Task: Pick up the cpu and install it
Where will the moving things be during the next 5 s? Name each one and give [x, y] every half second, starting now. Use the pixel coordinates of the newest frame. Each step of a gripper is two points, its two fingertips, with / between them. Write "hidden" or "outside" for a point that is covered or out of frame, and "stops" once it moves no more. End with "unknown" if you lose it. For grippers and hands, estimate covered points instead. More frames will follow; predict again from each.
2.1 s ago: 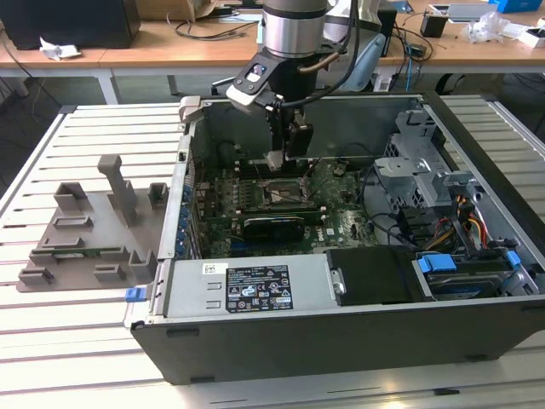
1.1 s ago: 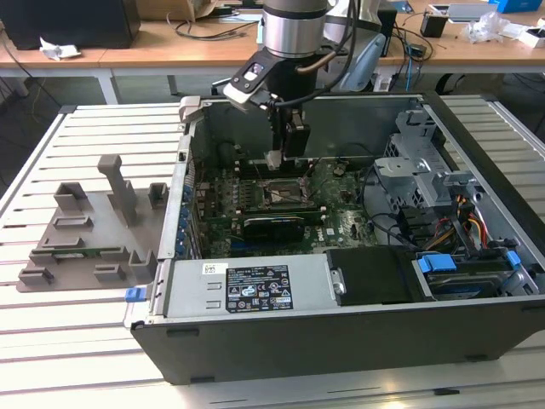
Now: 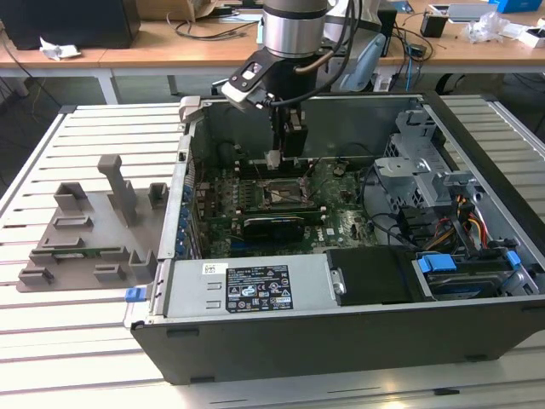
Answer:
silver square CPU: [279, 159] [279, 159] [279, 159] [279, 160] [281, 164] [281, 168] [282, 171] [282, 174] [283, 176] [283, 179] [284, 182]
gripper: [285, 174]/[279, 156] [285, 174]/[280, 156] [284, 174]/[280, 156] [285, 174]/[280, 157] [286, 180]/[282, 163] [286, 184]/[282, 166] [287, 186]/[282, 169] [287, 189]/[282, 172] [287, 193]/[283, 175] stops

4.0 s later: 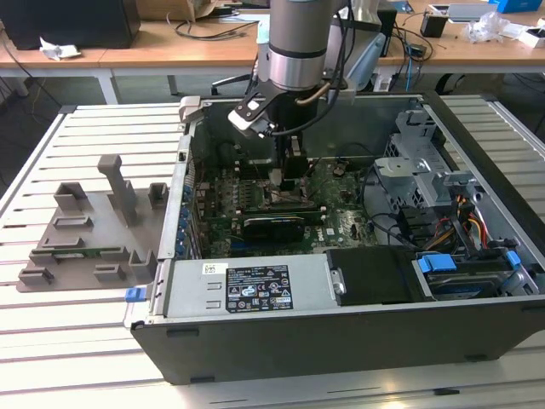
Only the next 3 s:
silver square CPU: [283, 176] [283, 179] [284, 182] [284, 185] [284, 187] stops
gripper: [287, 193]/[283, 175] [287, 195]/[283, 178] [287, 197]/[283, 179] [287, 199]/[284, 182] [288, 202]/[285, 185] stops

